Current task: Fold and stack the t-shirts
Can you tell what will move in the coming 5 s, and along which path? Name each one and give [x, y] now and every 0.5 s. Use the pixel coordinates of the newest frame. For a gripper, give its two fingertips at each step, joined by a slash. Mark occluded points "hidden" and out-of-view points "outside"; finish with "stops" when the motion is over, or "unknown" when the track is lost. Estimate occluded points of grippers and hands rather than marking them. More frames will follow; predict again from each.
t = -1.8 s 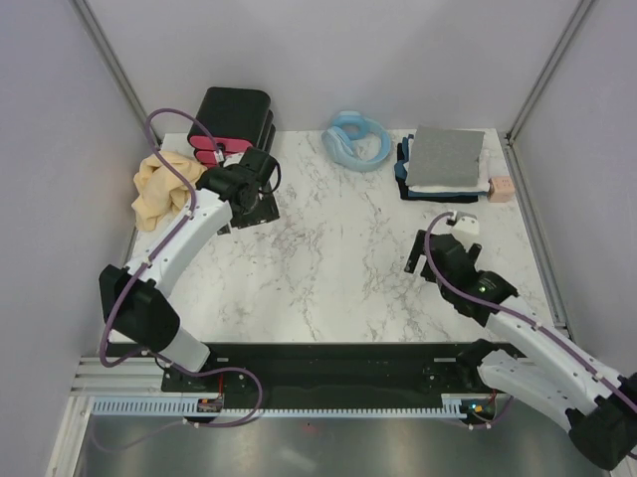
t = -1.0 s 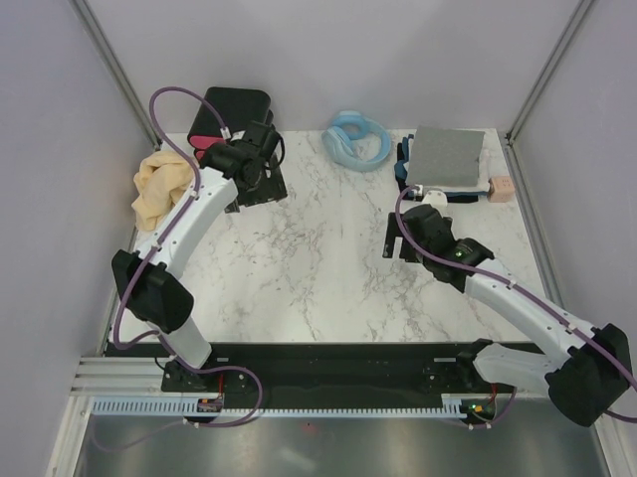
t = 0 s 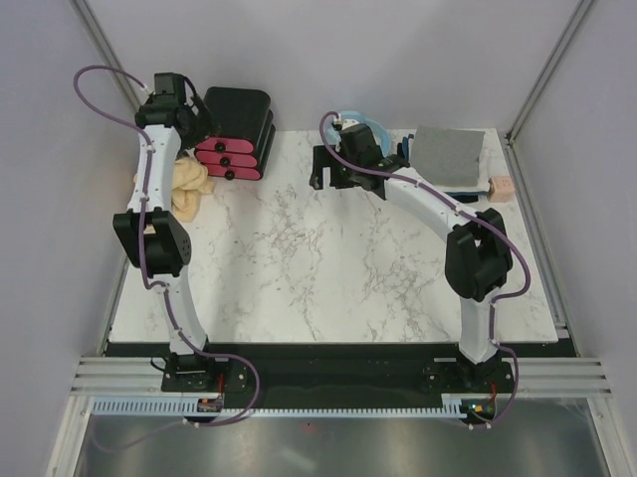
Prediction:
black drawer unit with pink fronts: [233, 132] [233, 132] [233, 132] [234, 132] [238, 131] [242, 131] [254, 130] [262, 131] [263, 131] stops
robot's left gripper: [188, 153]/[214, 135] [179, 137]/[202, 119] [184, 141]/[204, 123] [190, 138]/[208, 121] [199, 137]/[216, 120] [201, 136]/[218, 120] [225, 136]/[242, 122] [228, 138]/[243, 126] stops
robot's right gripper: [313, 182]/[341, 179] [287, 165]/[311, 166] [276, 155]/[296, 160] [275, 150]/[287, 161] [261, 161]/[270, 173] [263, 164]/[270, 172] [265, 184]/[274, 190] [305, 173]/[305, 173] [281, 138]/[284, 142] [305, 160]/[305, 160] [306, 135]/[306, 135]

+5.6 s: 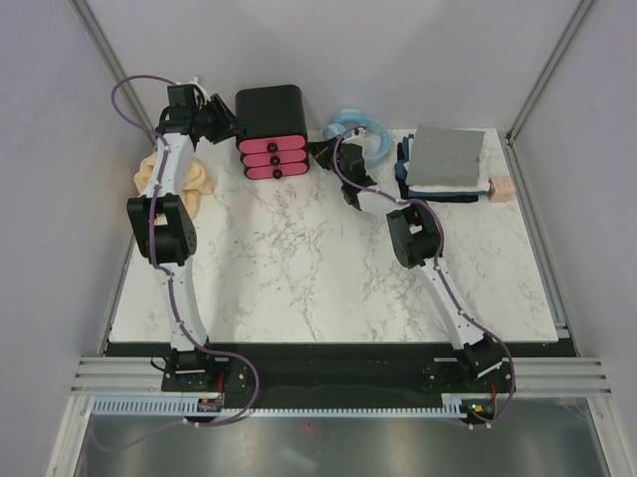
robot's left gripper: [238, 134]/[247, 128] [239, 132]/[247, 128] [242, 136]/[247, 133] [253, 140]/[255, 138] [251, 169]/[251, 169] [248, 152]/[248, 152] [252, 159]/[252, 159] [252, 161]/[252, 161] [252, 157]/[252, 157] stops
robot's right gripper: [306, 146]/[306, 146] [305, 152]/[305, 152] [306, 160]/[306, 160] [306, 175]/[306, 175] [332, 133]/[332, 133] [335, 139]/[335, 139] [326, 145]/[326, 145] [322, 143]/[322, 143] [321, 141]/[321, 141] stops

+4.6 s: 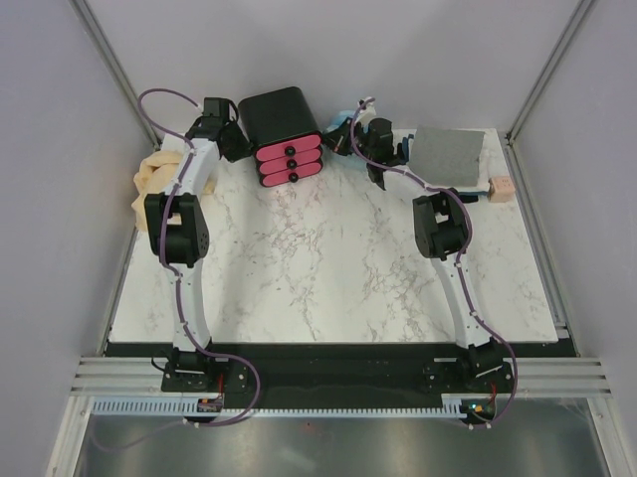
black drawer unit with pink fronts: [282, 135] [284, 136] [289, 147] [293, 172] [300, 209] [315, 246] [317, 245] [317, 245] [317, 245] [323, 245] [328, 245]
robot's left gripper: [253, 154]/[253, 154] [256, 155]/[256, 155] [268, 176]/[268, 176] [263, 202]/[263, 202] [262, 244]/[262, 244] [259, 247]/[267, 246] [274, 235]/[283, 233] [257, 245]/[269, 242] [252, 261]/[264, 258] [256, 261]/[267, 259] [274, 256]/[276, 255]
robot's right gripper: [316, 141]/[316, 141] [317, 141]/[317, 141] [324, 150]/[324, 150] [326, 176]/[326, 176] [335, 225]/[335, 225] [342, 282]/[350, 278] [329, 246]/[337, 241] [353, 219]/[363, 216] [345, 208]/[356, 205] [356, 207]/[369, 204] [357, 214]/[358, 214]

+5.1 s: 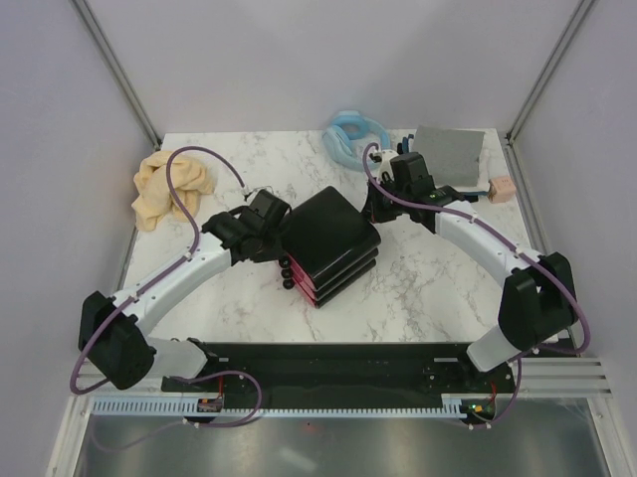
black drawer unit with pink fronts: [329, 245] [334, 247] [338, 248] [333, 250] [324, 246] [323, 245] [323, 245] [323, 245] [327, 247] [319, 249] [297, 256]
robot's left gripper: [277, 254]/[278, 254] [295, 238]/[296, 238] [292, 236]/[293, 236] [286, 248]/[286, 248] [303, 279]/[303, 279] [276, 256]/[286, 256] [264, 213]/[274, 212] [281, 206]/[285, 205] [288, 235]/[288, 235] [279, 268]/[279, 268] [278, 284]/[281, 284]
robot's right gripper: [361, 216]/[361, 216] [377, 230]/[377, 230] [372, 232]/[372, 232] [355, 219]/[355, 219] [311, 187]/[313, 187] [321, 175]/[330, 173] [361, 207]/[371, 205] [379, 234]/[389, 233] [372, 228]/[375, 228] [323, 193]/[326, 192] [253, 210]/[258, 207]

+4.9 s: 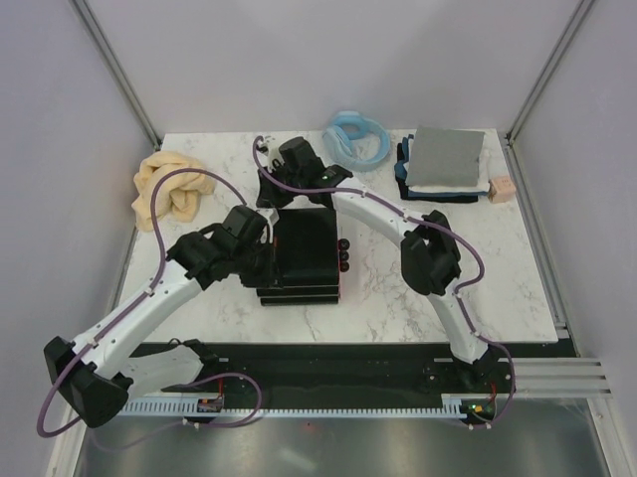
black drawer unit with pink fronts: [298, 255] [297, 258] [297, 258] [297, 258] [290, 259] [268, 257] [232, 249] [208, 245] [205, 245] [205, 245] [194, 248]
robot's left gripper: [282, 283]/[282, 283] [269, 257]/[285, 257] [298, 226]/[310, 227] [309, 198]/[309, 198] [310, 198]/[310, 198] [297, 200]/[297, 200] [286, 200]/[286, 200] [255, 194]/[255, 194] [275, 210]/[275, 210] [262, 202]/[262, 202] [240, 223]/[240, 223]
robot's right gripper: [258, 206]/[261, 204] [283, 199]/[296, 193] [355, 204]/[355, 204] [365, 242]/[365, 242] [337, 267]/[337, 267] [304, 268]/[304, 268] [278, 259]/[278, 259] [255, 256]/[255, 256] [315, 237]/[315, 237] [334, 250]/[334, 250] [334, 254]/[334, 254]

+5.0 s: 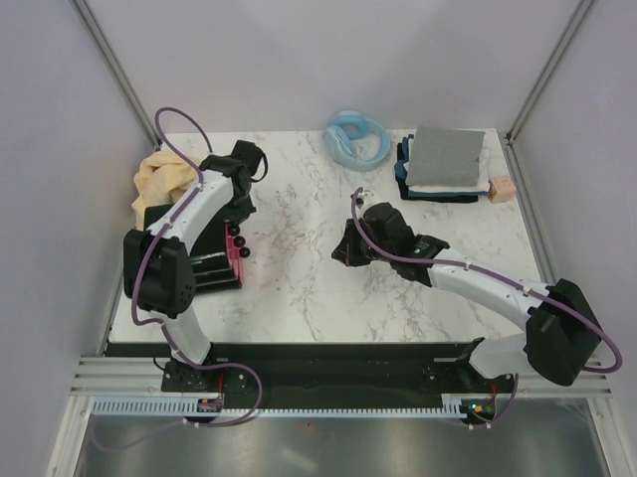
black drawer unit with pink fronts: [193, 248] [183, 252] [179, 254] [176, 256] [170, 258] [160, 262] [155, 264] stops
robot's left gripper: [235, 224]/[235, 224] [222, 224]/[222, 224] [222, 228]/[222, 228] [221, 230]/[221, 230] [216, 231]/[216, 231] [208, 235]/[208, 235] [196, 234]/[200, 232] [221, 198]/[229, 194] [233, 187]/[241, 182] [246, 185]/[254, 180] [262, 178]/[271, 173]
robot's right gripper: [334, 254]/[334, 254] [314, 253]/[314, 253] [235, 269]/[235, 269] [219, 293]/[219, 293] [207, 286]/[207, 286] [202, 292]/[202, 292] [196, 294]/[197, 293] [303, 223]/[306, 222] [348, 234]/[355, 233] [372, 202]/[384, 203] [446, 156]/[460, 161]

